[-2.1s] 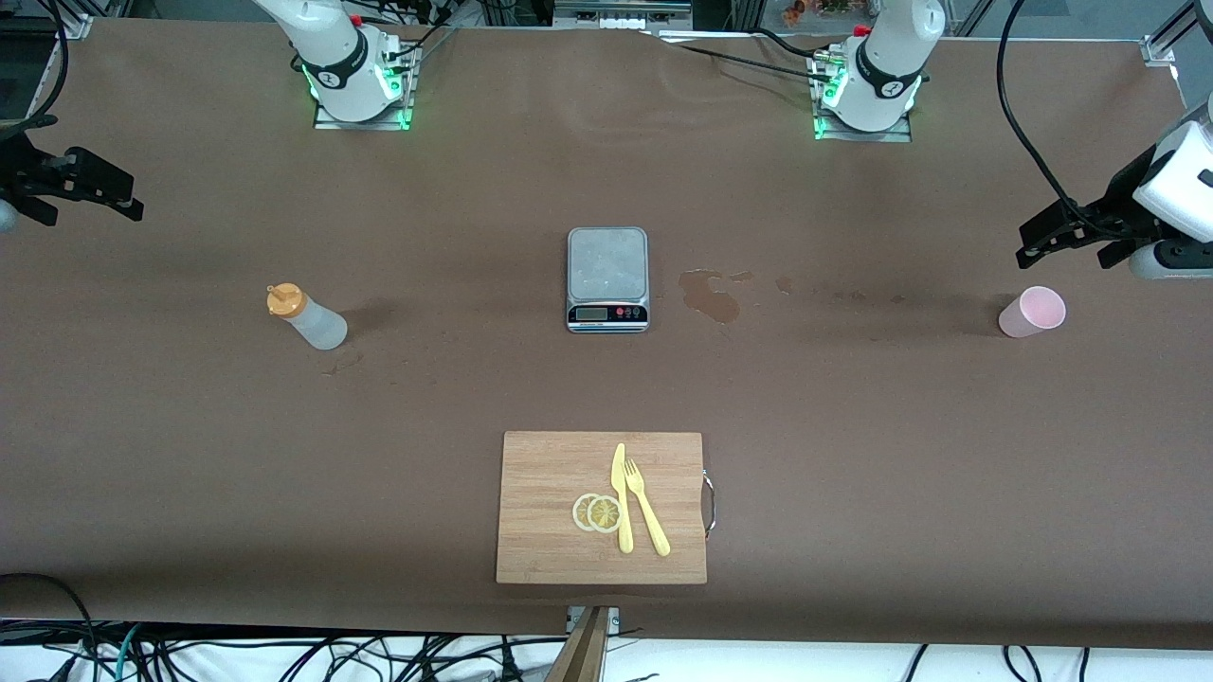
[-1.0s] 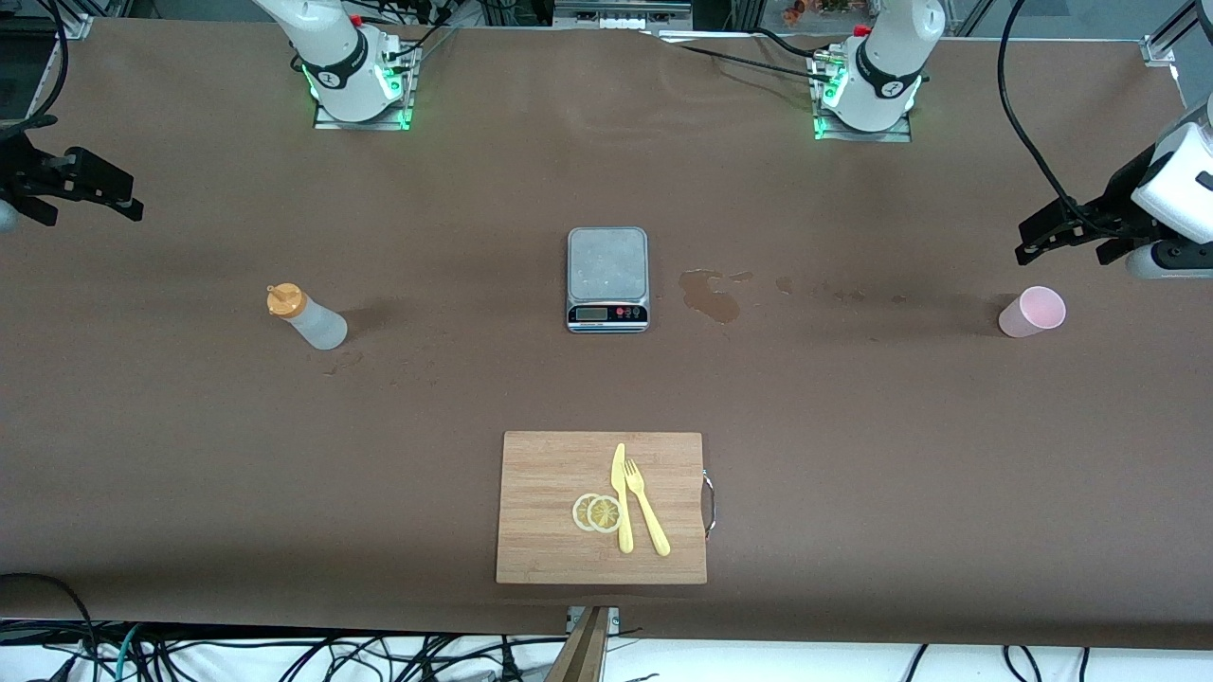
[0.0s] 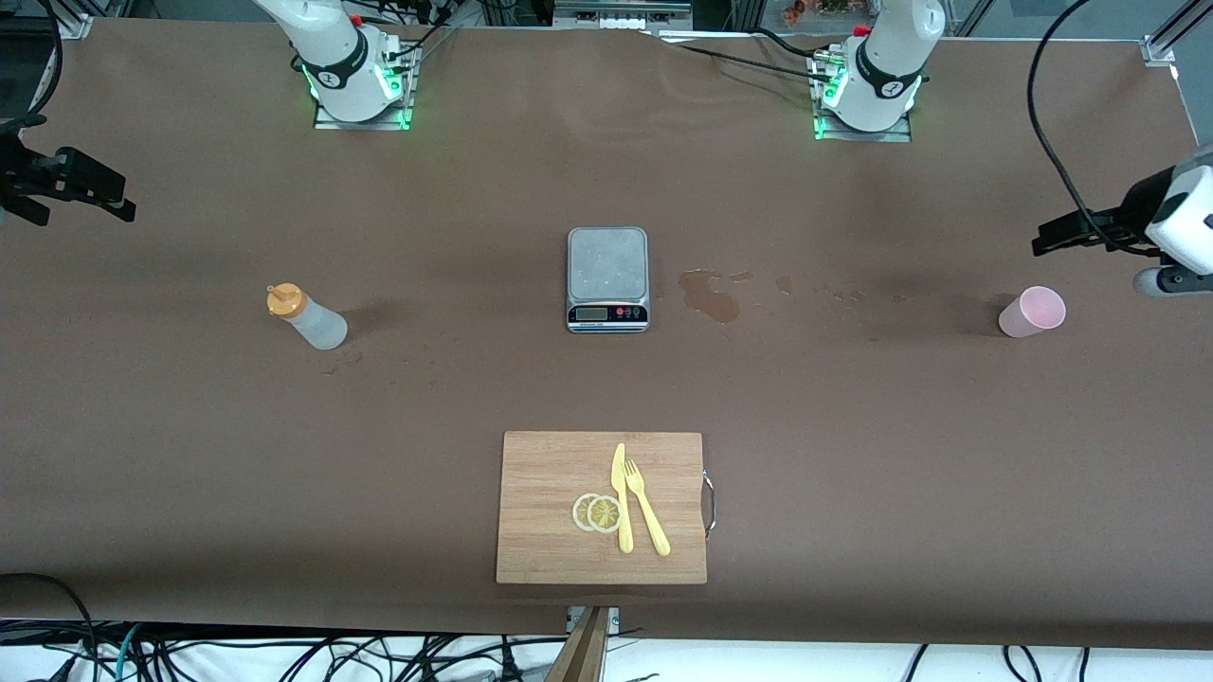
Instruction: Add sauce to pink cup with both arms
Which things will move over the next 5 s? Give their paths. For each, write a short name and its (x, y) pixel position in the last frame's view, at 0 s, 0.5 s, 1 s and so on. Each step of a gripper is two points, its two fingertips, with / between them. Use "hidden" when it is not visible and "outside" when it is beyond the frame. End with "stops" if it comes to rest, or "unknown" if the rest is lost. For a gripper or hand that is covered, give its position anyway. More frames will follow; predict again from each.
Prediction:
pink cup: (1031, 313) (1031, 313) (1031, 313) (1031, 313) (1031, 313) (1023, 310) (989, 305) (822, 285) (698, 266) (643, 260) (627, 255)
robot's left gripper: (1040, 244)/(1106, 240) (1094, 246)/(1153, 244) (1090, 281)/(1142, 271) (1055, 302)/(1098, 292) (1046, 307)/(1065, 303) (1050, 316)/(1052, 316) (1017, 302)/(1019, 302) (828, 272)/(830, 272) (706, 257)/(708, 257) (657, 256)/(659, 256) (630, 248)/(632, 247)
robot's right gripper: (48, 217)/(128, 214) (47, 217)/(128, 214) (47, 217)/(127, 214) (47, 217)/(127, 214) (47, 217)/(128, 214) (47, 218)/(127, 215) (31, 220)/(112, 219) (28, 221)/(110, 220) (45, 239)/(126, 226) (78, 266)/(145, 232) (66, 264)/(118, 221)

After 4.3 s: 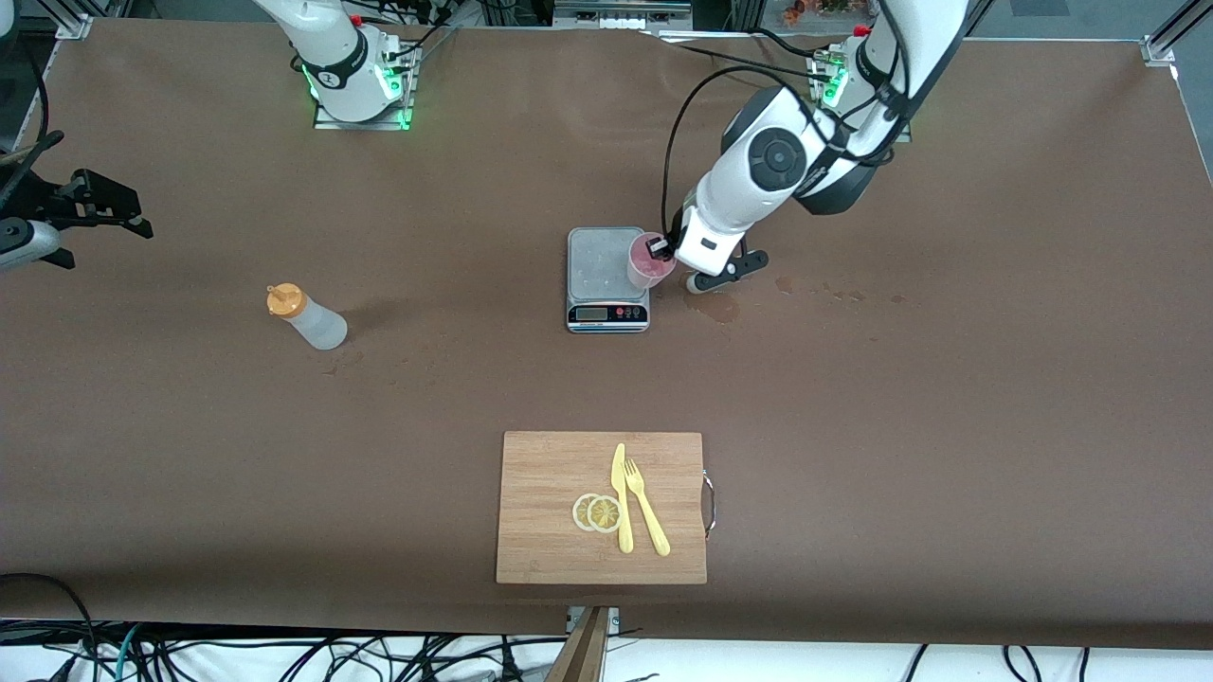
pink cup: (648, 261) (633, 257) (617, 252) stops
robot's left gripper: (665, 253)/(667, 252) (641, 255)/(642, 254) (621, 248)/(633, 242) (615, 227)/(660, 205) (635, 199)/(690, 176) (800, 296)/(860, 273) (977, 318)/(1039, 300) (992, 284)/(1060, 278) (1016, 238)/(1088, 233) (991, 251)/(1067, 249) (987, 259)/(1062, 258)
robot's right gripper: (73, 260)/(145, 232) (66, 266)/(124, 225) (94, 266)/(131, 216) (156, 285)/(170, 229) (218, 319)/(224, 265) (258, 333)/(263, 282) (292, 335)/(293, 286) (315, 335)/(315, 291) (316, 334)/(317, 310) (318, 334)/(318, 312) (326, 312)/(327, 289)

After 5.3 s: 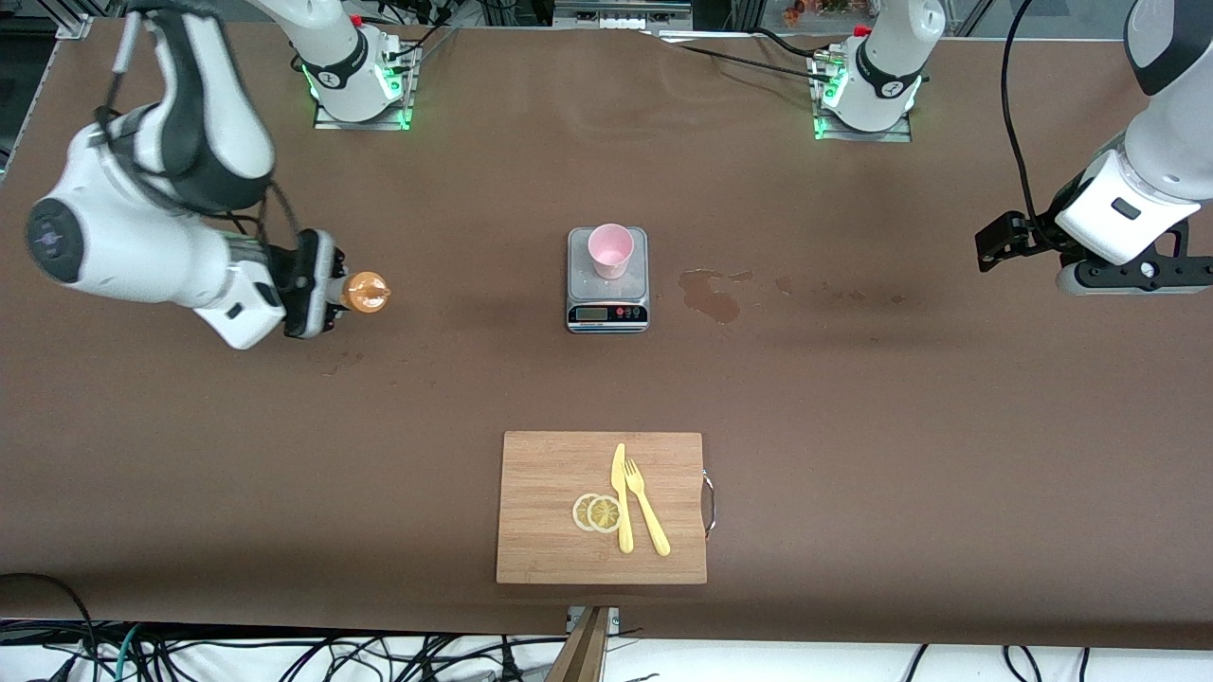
sauce bottle with orange cap: (360, 294) (412, 258) (463, 223) (494, 205) (508, 202) (521, 199) (521, 207) (482, 216) (405, 227) (323, 238) (241, 250)
robot's left gripper: (986, 261)/(1061, 259) (985, 262)/(1059, 261) (976, 265)/(1050, 264) (963, 263)/(1033, 264) stops
robot's right gripper: (351, 307)/(355, 284) (412, 278)/(419, 256) (472, 238)/(481, 218) (503, 224)/(512, 206) (509, 209)/(518, 192) (519, 217)/(527, 200) (522, 223)/(530, 206) (495, 238)/(504, 219) (394, 248)/(403, 225) (296, 255)/(299, 229) (247, 260)/(243, 235)

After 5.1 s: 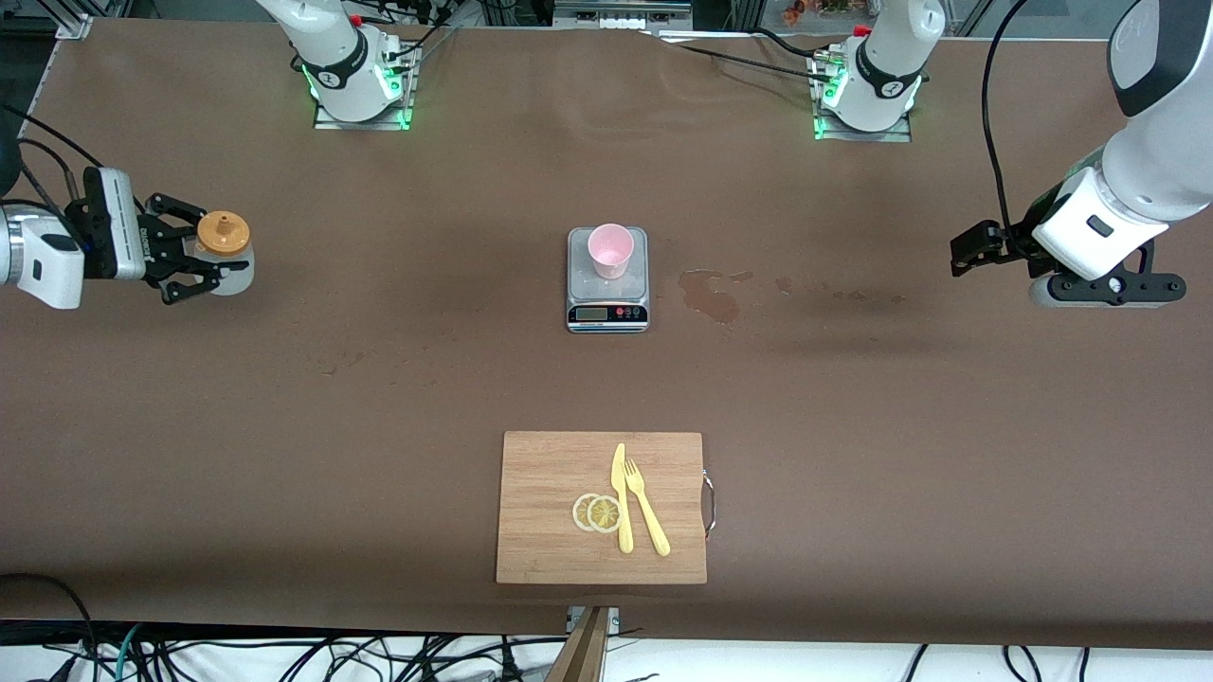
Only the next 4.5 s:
sauce bottle with orange cap: (225, 252) (270, 287) (307, 316) stops
robot's right gripper: (246, 265)/(242, 242) (292, 310)/(289, 290) (324, 322)/(321, 303) (321, 323)/(319, 305) (296, 343)/(293, 295) (215, 330)/(211, 278) (106, 283)/(118, 219) (41, 237)/(85, 177) (56, 242)/(123, 202) (90, 249)/(168, 229)

